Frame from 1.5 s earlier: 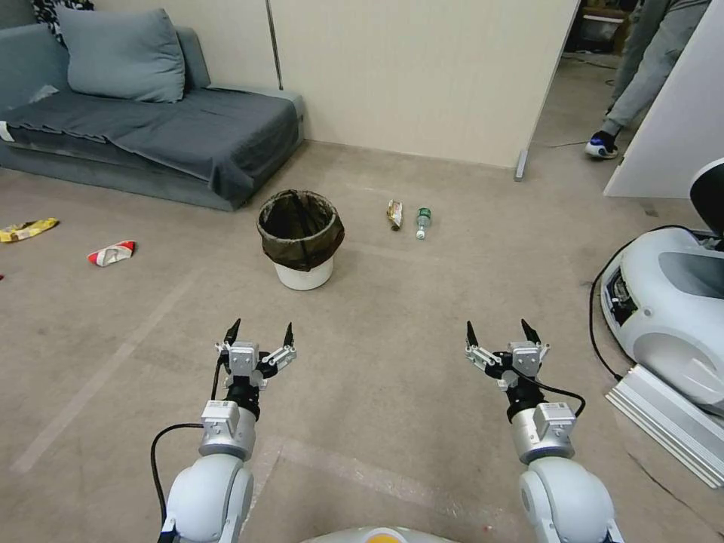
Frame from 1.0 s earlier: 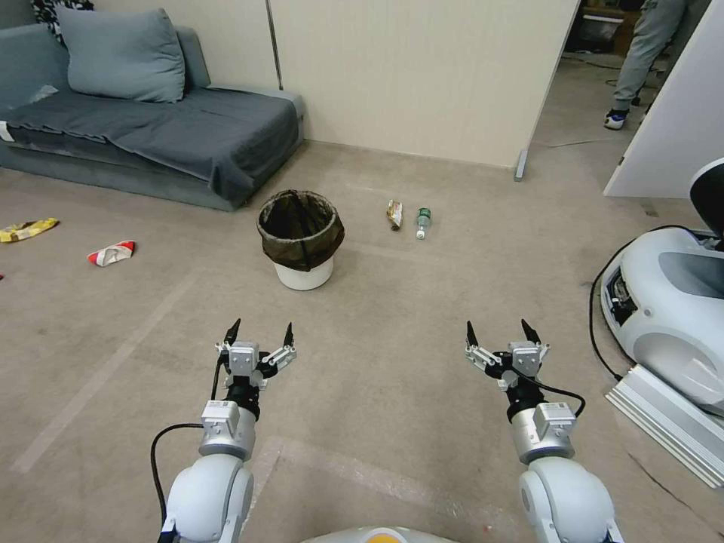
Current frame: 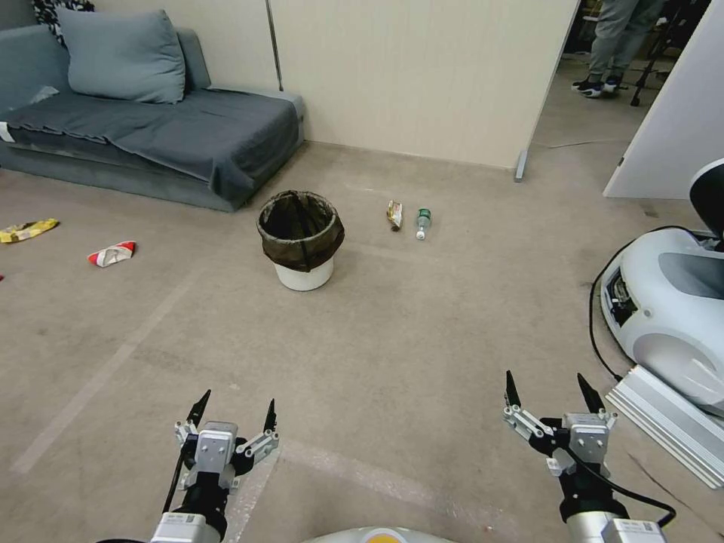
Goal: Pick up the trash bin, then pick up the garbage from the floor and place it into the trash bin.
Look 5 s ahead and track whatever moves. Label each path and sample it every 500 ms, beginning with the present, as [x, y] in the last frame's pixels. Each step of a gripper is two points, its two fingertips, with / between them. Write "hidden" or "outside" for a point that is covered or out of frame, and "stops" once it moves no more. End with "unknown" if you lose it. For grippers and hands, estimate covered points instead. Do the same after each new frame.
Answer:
white trash bin with black liner: [301, 239] [297, 257] [292, 275] [287, 298] [283, 314] [283, 312] [282, 315] [281, 321] [272, 361] [264, 401] [260, 426]
clear plastic bottle with green label: [423, 223] [426, 236] [428, 250] [432, 266] [435, 278] [434, 277] [435, 279] [436, 283] [442, 310] [448, 335] [451, 351]
gold and white snack wrapper: [395, 215] [396, 227] [397, 239] [399, 255] [400, 267] [400, 266] [400, 268] [400, 272] [404, 297] [407, 321] [409, 334]

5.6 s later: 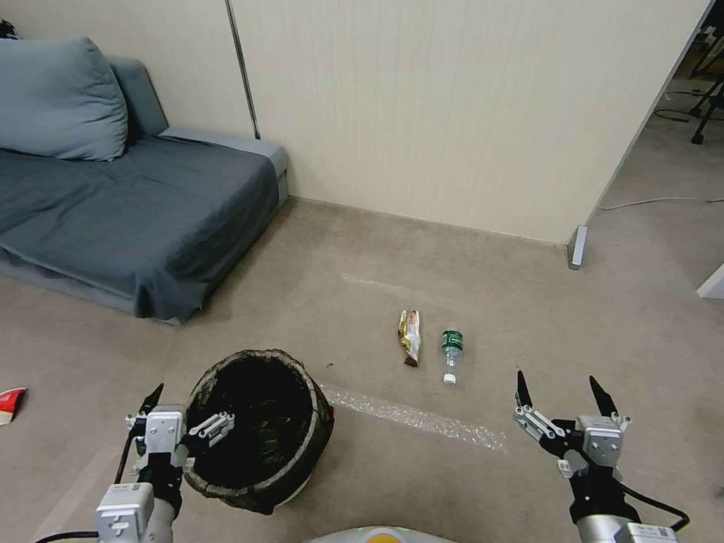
white trash bin with black liner: [259, 431] [259, 431] [259, 431] [259, 431] [259, 431] [259, 431] [259, 431] [260, 432] [259, 422] [262, 415] [265, 408]
robot's left gripper: [161, 387]/[227, 387] [157, 399]/[223, 399] [151, 428]/[216, 427] [155, 430]/[216, 427] [165, 419]/[223, 411] [163, 429]/[211, 421] [181, 432]/[198, 429] [189, 430]/[194, 430] [196, 402]/[196, 402] [197, 382]/[198, 382] [199, 377]/[200, 377]
robot's right gripper: [590, 379]/[521, 374] [588, 382]/[519, 377] [585, 384]/[517, 379] [582, 384]/[513, 380] [576, 386]/[509, 383] [572, 388]/[506, 386] [572, 388]/[506, 386] [571, 387]/[504, 385] [588, 376]/[519, 372] [587, 375]/[518, 370] [582, 375]/[515, 371]

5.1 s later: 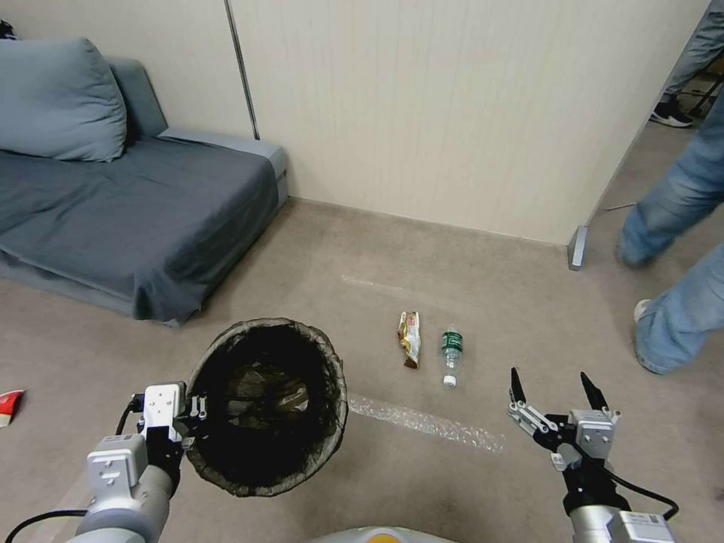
clear plastic bottle with green label: [451, 355] [456, 376] [458, 393] [458, 394] [458, 394] [458, 394] [458, 394] [460, 394] [465, 390] [472, 380] [437, 295]
gold and white snack wrapper: [409, 338] [412, 358] [412, 374] stops
robot's right gripper: [581, 375]/[514, 371] [579, 376]/[513, 372] [575, 378]/[510, 373] [548, 359]/[496, 351] [522, 372]/[481, 358] [500, 391]/[461, 376] [492, 396]/[454, 381] [484, 396]/[447, 381] [473, 398]/[454, 390] [476, 374]/[467, 370] [444, 286]/[433, 285]

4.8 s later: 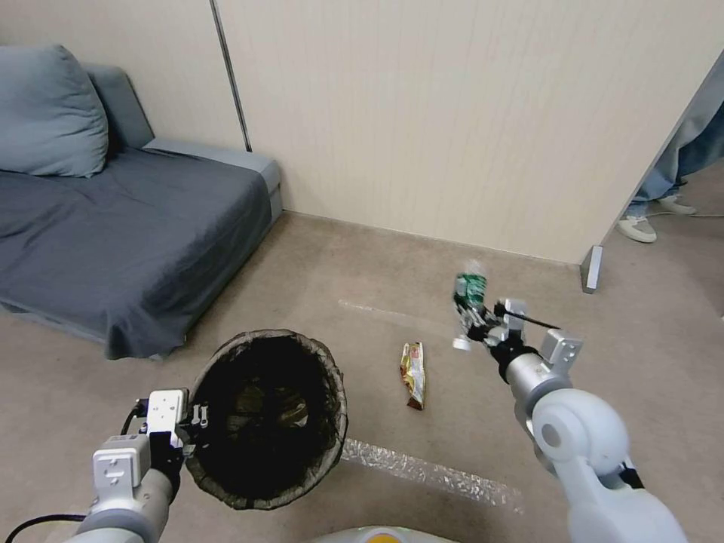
clear plastic bottle with green label: [468, 303] [390, 284] [279, 339] [268, 378] [268, 424] stops
robot's right gripper: [477, 316]/[468, 314] [381, 279]/[370, 281] [281, 331]/[268, 338] [267, 366]/[242, 383] [294, 351]/[240, 389] [342, 269]/[288, 301] [424, 235]/[377, 246] [430, 296]/[387, 298] [434, 337]/[394, 334] [436, 360]/[398, 356] [436, 372]/[399, 367]

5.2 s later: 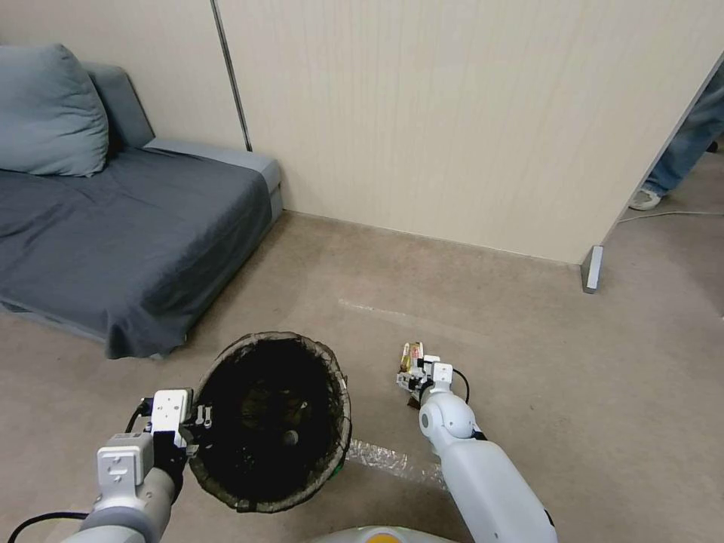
gold and white snack wrapper: [413, 374] [413, 374] [412, 374] [414, 370] [418, 338] [410, 287] [359, 286] [290, 347] [268, 407] [274, 422] [279, 418]
robot's right gripper: [438, 376]/[402, 371] [433, 380]/[407, 376] [423, 379]/[417, 378] [421, 381]/[421, 381] [429, 350]/[429, 350] [430, 284]/[430, 284] [371, 280]/[371, 280] [297, 356]/[297, 356] [282, 402]/[279, 405] [304, 392]/[270, 418] [366, 314]/[311, 349]

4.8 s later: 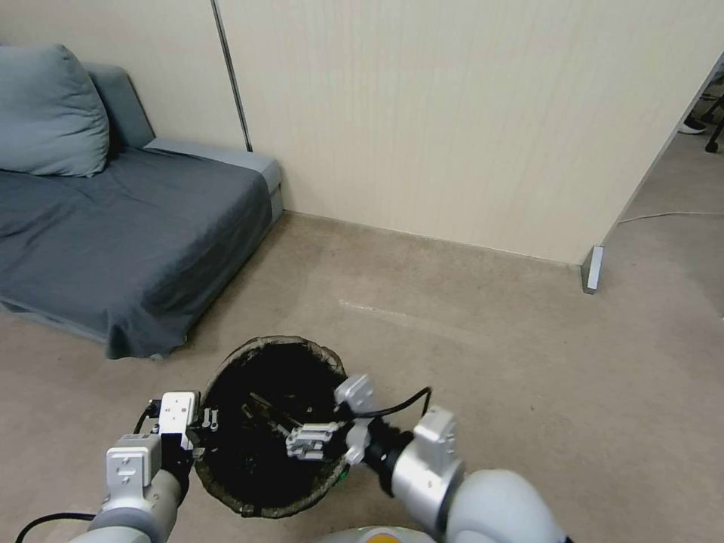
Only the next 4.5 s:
gold and white snack wrapper: [278, 420] [280, 416] [283, 413] [287, 409] stops
robot's right gripper: [323, 373]/[273, 409] [451, 265]/[390, 287] [550, 304]/[480, 309] [584, 368]/[511, 370] [595, 377]/[518, 379] [605, 380]/[528, 381] [600, 386]/[524, 386] [584, 388]/[511, 388] stops

